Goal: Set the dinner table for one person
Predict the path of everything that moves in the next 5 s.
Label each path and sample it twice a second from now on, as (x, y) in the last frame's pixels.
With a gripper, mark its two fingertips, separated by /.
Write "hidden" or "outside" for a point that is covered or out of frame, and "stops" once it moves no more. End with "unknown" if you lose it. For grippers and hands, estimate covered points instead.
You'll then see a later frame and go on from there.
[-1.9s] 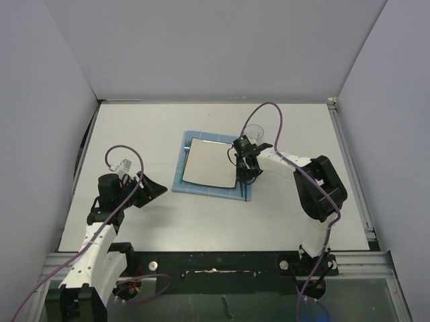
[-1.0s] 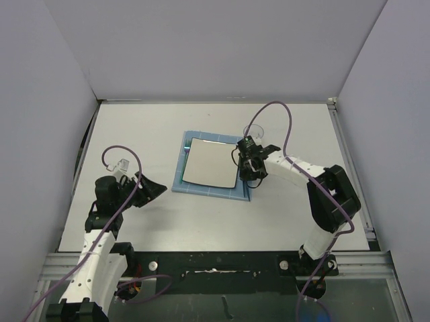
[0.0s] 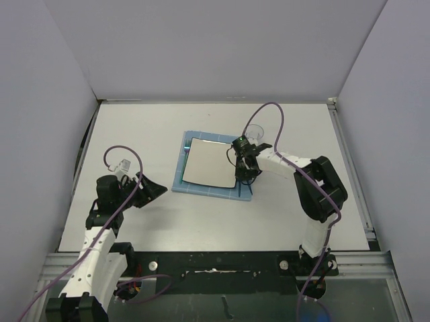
robot's right gripper: (239, 179)/(241, 179) (239, 177)/(242, 178) (244, 168)/(247, 169) (245, 174)/(247, 174) (245, 173)/(247, 173) (243, 166)/(245, 167) (241, 174)/(244, 174) (238, 175)/(243, 175) (242, 172)/(243, 172) (244, 181)/(245, 181) (235, 193)/(237, 192)

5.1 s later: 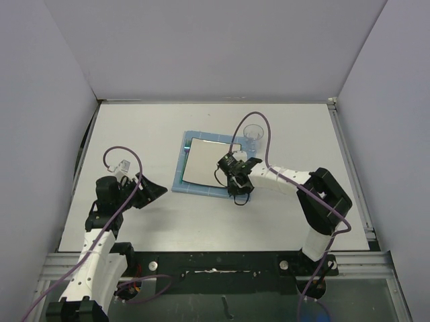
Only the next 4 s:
robot's right gripper: (235, 193)/(236, 193) (230, 192)/(231, 192) (228, 194)/(229, 194) (229, 193)/(231, 193) (230, 193)/(231, 193) (235, 194)/(237, 194) (241, 195)/(242, 195) (231, 181)/(240, 181) (240, 185)/(259, 184)

